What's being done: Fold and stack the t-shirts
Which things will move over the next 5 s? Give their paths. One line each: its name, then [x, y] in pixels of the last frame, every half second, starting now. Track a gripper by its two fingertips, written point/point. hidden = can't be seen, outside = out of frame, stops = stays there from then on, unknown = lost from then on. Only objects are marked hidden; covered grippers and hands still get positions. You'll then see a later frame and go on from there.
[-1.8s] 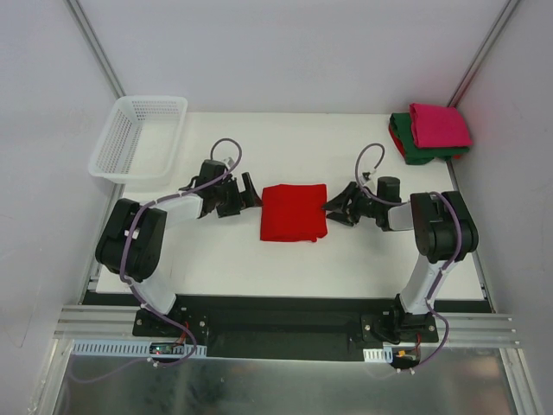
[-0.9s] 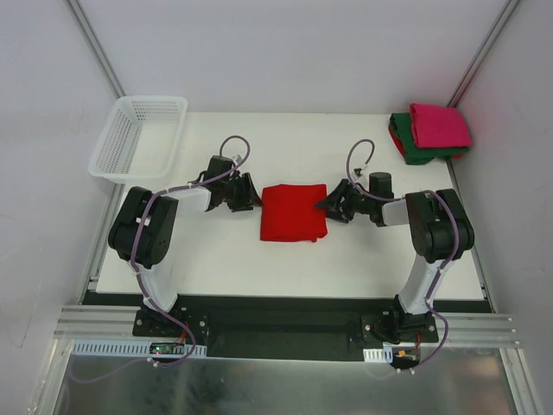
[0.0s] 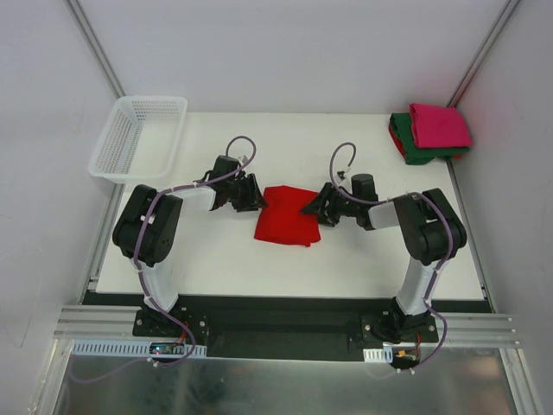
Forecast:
folded red t-shirt: [289, 215] [288, 219] [287, 220] [286, 221] [277, 223] [273, 221] [273, 221] [273, 222] [300, 210] [329, 170] [372, 110]
robot's left gripper: [260, 207]/[268, 205] [260, 207]/[268, 205] [260, 208]/[268, 206] [261, 208]/[268, 206] [262, 210]/[268, 209] [261, 214]/[267, 212] [260, 214]/[266, 213] [255, 216]/[269, 213] [247, 215]/[269, 210] stops
robot's right gripper: [300, 212]/[307, 219] [305, 218]/[313, 225] [314, 224]/[322, 232] [303, 226]/[309, 234] [281, 229]/[287, 238] [275, 224]/[282, 233] [272, 221]/[278, 228] [275, 226]/[277, 227] [299, 219]/[302, 220] [327, 183]/[330, 184] [364, 109]/[365, 111]

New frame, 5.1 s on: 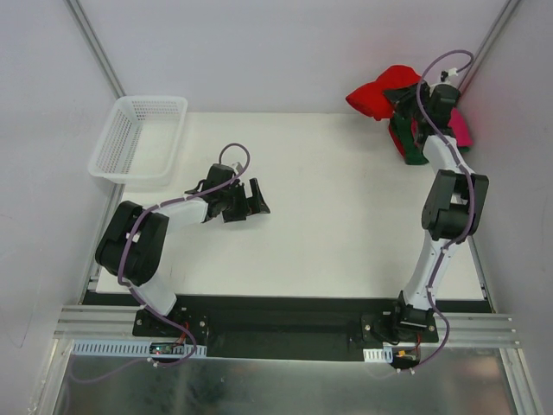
folded red t-shirt: [386, 92] [434, 86] [443, 112] [442, 120] [442, 123] [442, 125] stops
robot's right gripper: [384, 92]/[385, 94] [434, 81]/[434, 84] [445, 104]/[445, 107] [443, 113]/[443, 116] [439, 115]/[438, 130] [442, 127]/[440, 144] [446, 138]/[445, 155] [445, 145]/[446, 161] [451, 103]/[451, 103] [421, 104]/[421, 104] [417, 112]/[417, 112]

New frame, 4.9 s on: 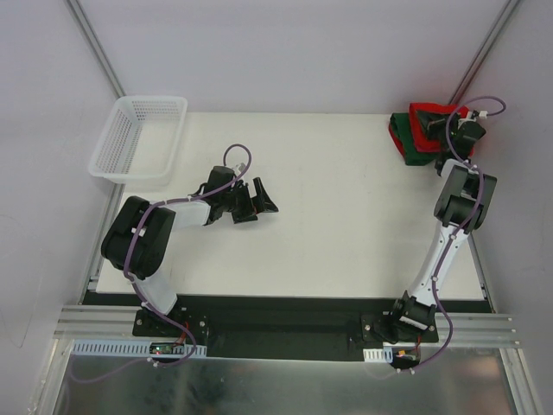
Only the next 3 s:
robot's left gripper: [257, 217]/[276, 210] [256, 217]/[276, 209] [255, 218]/[275, 209] [253, 220]/[273, 212] [246, 222]/[268, 217] [232, 214]/[256, 210] [216, 212]/[243, 208]
robot's right gripper: [417, 110]/[417, 110] [411, 117]/[411, 117] [406, 102]/[406, 102] [413, 92]/[413, 92] [372, 128]/[378, 130] [349, 164]/[379, 165] [357, 193]/[388, 194]

